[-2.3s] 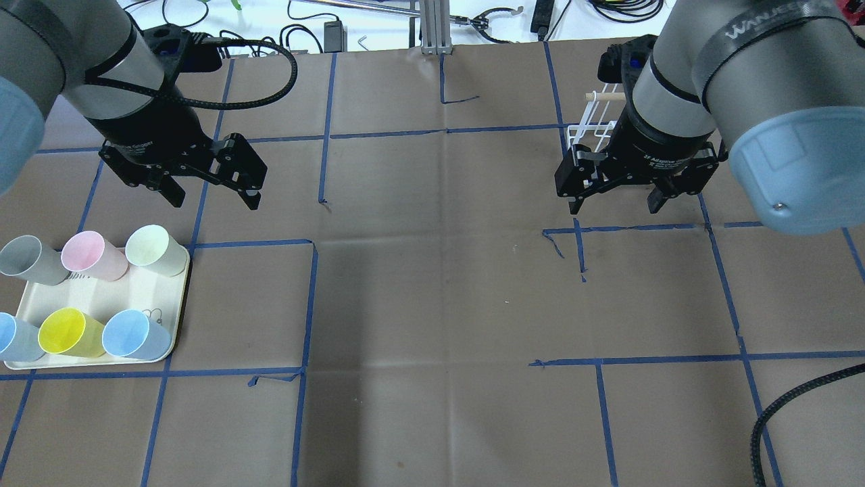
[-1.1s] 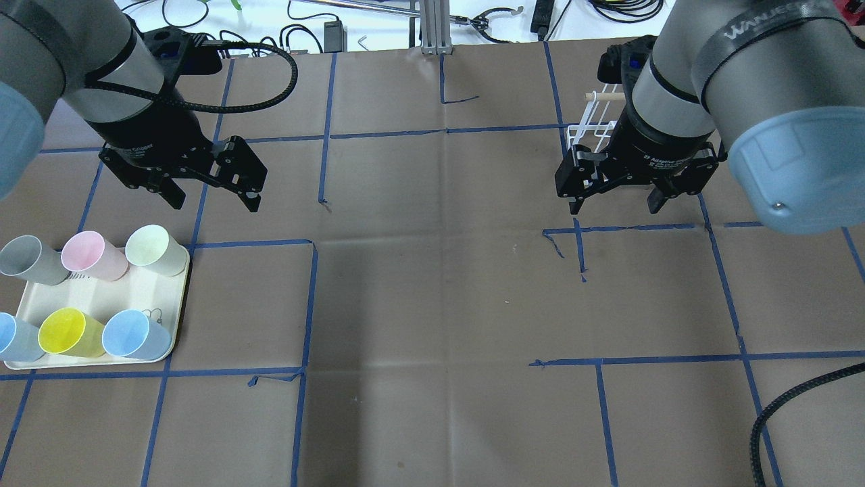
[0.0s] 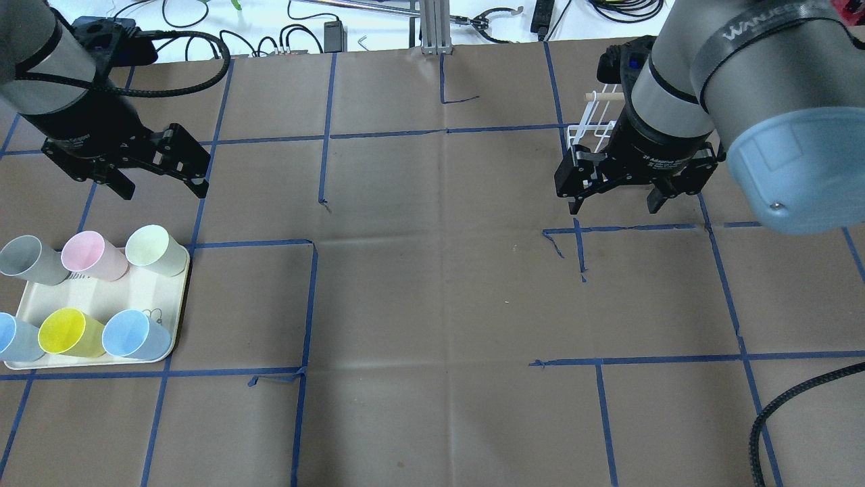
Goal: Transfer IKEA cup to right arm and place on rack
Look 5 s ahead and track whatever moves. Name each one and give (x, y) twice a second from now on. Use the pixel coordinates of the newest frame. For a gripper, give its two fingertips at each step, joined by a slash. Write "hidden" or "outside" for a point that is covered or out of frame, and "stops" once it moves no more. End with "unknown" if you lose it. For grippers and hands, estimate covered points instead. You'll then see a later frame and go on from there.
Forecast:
white cup: (157, 250) (157, 250) (157, 250) (157, 250) (157, 250) (157, 250) (157, 250) (157, 251) (155, 254) (136, 249) (120, 222)
robot's left gripper: (134, 194)/(202, 192) (54, 198)/(119, 199) (39, 206)/(100, 210) (69, 211)/(125, 211) (104, 227)/(156, 227) (127, 240)/(176, 240) (142, 244)/(190, 244) (143, 247)/(189, 247) (157, 251)/(175, 251) (155, 246)/(156, 246) (105, 220)/(107, 220)
robot's right gripper: (574, 208)/(645, 208) (571, 199)/(642, 199) (563, 193)/(631, 193) (559, 186)/(625, 190) (551, 145)/(611, 168) (542, 122)/(593, 156) (496, 115)/(538, 156) (489, 95)/(525, 144) (481, 88)/(505, 146) (477, 87)/(493, 148) (481, 77)/(486, 145)

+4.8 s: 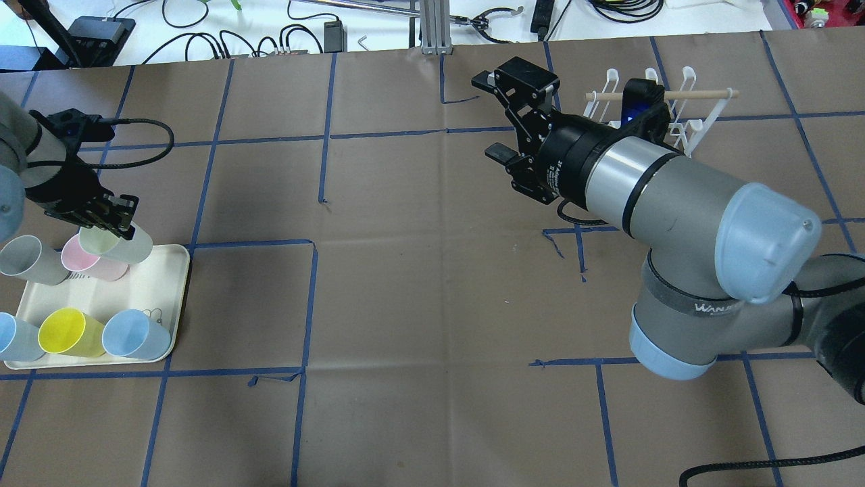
white cup: (116, 241) (127, 187) (138, 132) (199, 77) (277, 76) (350, 121) (375, 137) (394, 145) (401, 147) stops
robot's left gripper: (127, 233)/(128, 233) (77, 194)/(78, 194) (122, 134)/(123, 134) (204, 80)/(205, 80) (282, 90)/(283, 91) (352, 149)/(353, 150) (372, 163)/(373, 164) (394, 174)/(394, 175) stops
robot's right gripper: (479, 80)/(489, 145) (487, 76)/(481, 148) (498, 88)/(488, 158) (510, 87)/(510, 151) (504, 92)/(507, 154) (502, 95)/(505, 157) (494, 109)/(498, 170) (475, 122)/(479, 184) (460, 119)/(462, 182) (450, 114)/(453, 178) (433, 110)/(439, 174)

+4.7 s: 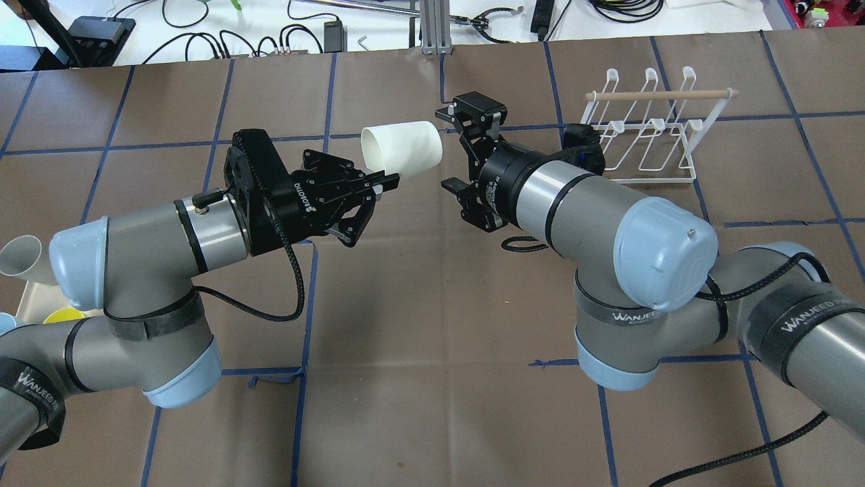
white cup: (401, 147) (401, 147) (401, 147) (401, 147) (401, 147) (399, 144) (397, 143) (396, 145) (396, 147) (444, 125) (506, 96)
robot's left gripper: (397, 177)/(398, 178) (397, 176)/(397, 177) (397, 176)/(397, 177) (397, 176)/(397, 177) (396, 175)/(397, 176) (396, 174)/(397, 175) (394, 168)/(398, 175) (382, 157)/(404, 188) (326, 134)/(363, 177) (242, 112)/(286, 143) (201, 101)/(250, 123)
robot's right gripper: (442, 114)/(447, 178) (428, 106)/(434, 169) (415, 104)/(423, 167) (411, 109)/(420, 171) (410, 112)/(418, 170) (408, 114)/(416, 163) (406, 111)/(413, 156) (406, 112)/(413, 157) (406, 113)/(413, 158) (415, 105)/(425, 149) (501, 59)/(517, 97)

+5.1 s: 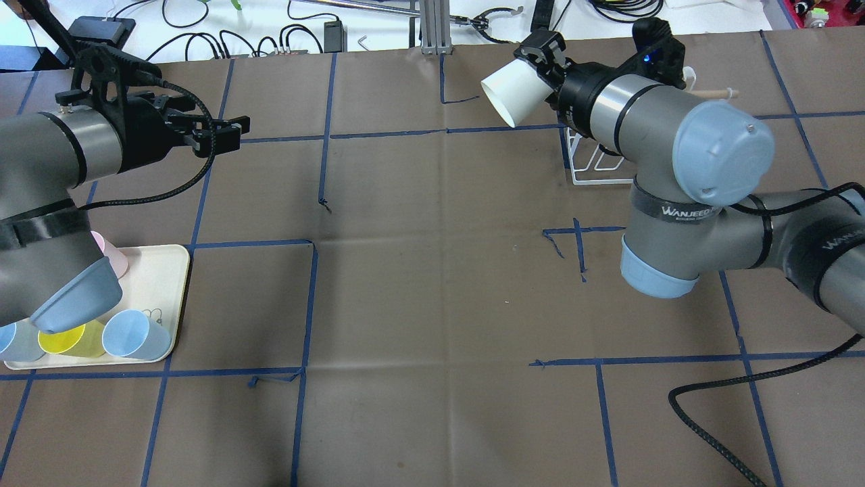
white cup: (519, 89) (580, 61) hidden hidden (620, 38) (614, 59) (610, 79) (608, 90) stops
robot's left gripper: (197, 101)/(247, 121) (202, 112)/(260, 123) (197, 154)/(263, 157) (181, 190)/(251, 192) (148, 191)/(217, 195) (86, 225)/(150, 230) (44, 283)/(104, 285) (55, 297)/(113, 297) (94, 313)/(148, 314) (114, 322)/(164, 323) (122, 328)/(171, 328)
robot's right gripper: (520, 52)/(538, 88) (588, 9)/(618, 34) outside outside (608, 12)/(645, 11) (601, 30)/(637, 30) (603, 34)/(638, 34) (597, 36)/(647, 37) (602, 20)/(653, 21) outside outside

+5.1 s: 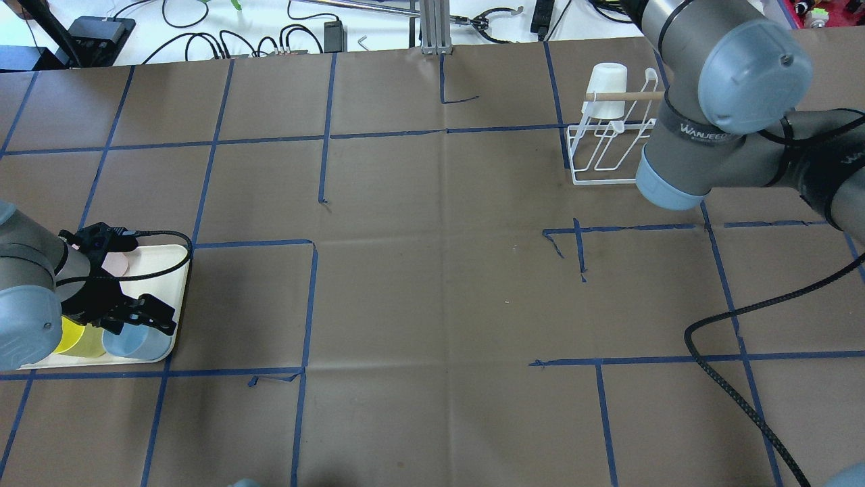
light blue cup: (136, 334) (136, 335) (130, 337) (107, 317) (49, 277) (62, 225) (138, 134) (220, 62) (292, 53) (341, 89) (382, 133)
robot's left gripper: (122, 329)/(171, 329) (119, 330)/(164, 330) (139, 332)/(147, 332) (122, 314)/(123, 314) (59, 271)/(60, 271) (60, 219)/(62, 219) (137, 127)/(138, 127) (216, 56)/(217, 56) (288, 65)/(288, 66) (332, 104)/(333, 105) (377, 159)/(378, 160)
robot's right gripper: outside outside outside/(602, 5) outside/(590, 21) outside/(571, 36) (531, 6)/(540, 68) (527, 24)/(530, 88) (529, 36)/(529, 100) (531, 39)/(525, 105) (520, 56)/(515, 120) (482, 74)/(483, 138)

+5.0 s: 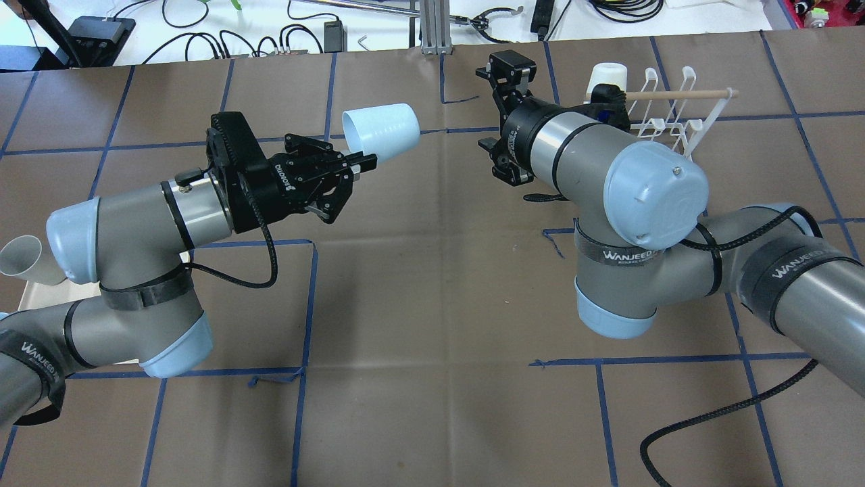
light blue cup: (381, 133) (394, 140) (407, 147) stops
robot's left gripper: (374, 156)/(375, 157) (407, 178)/(408, 180) (408, 179)/(409, 180) (406, 178)/(407, 179) (405, 177)/(406, 179) (405, 177)/(405, 179) (405, 177)/(405, 178) (405, 177)/(405, 178) (405, 177)/(405, 178) (405, 176)/(405, 177) (400, 168)/(407, 180)
robot's right gripper: (484, 74)/(485, 138) (466, 84)/(470, 147) (464, 96)/(469, 158) (468, 110)/(474, 174) (456, 112)/(462, 177) (435, 120)/(441, 184) (427, 116)/(434, 180) (416, 115)/(424, 178) (413, 116)/(422, 176) (410, 123)/(417, 169) (410, 124)/(417, 169)

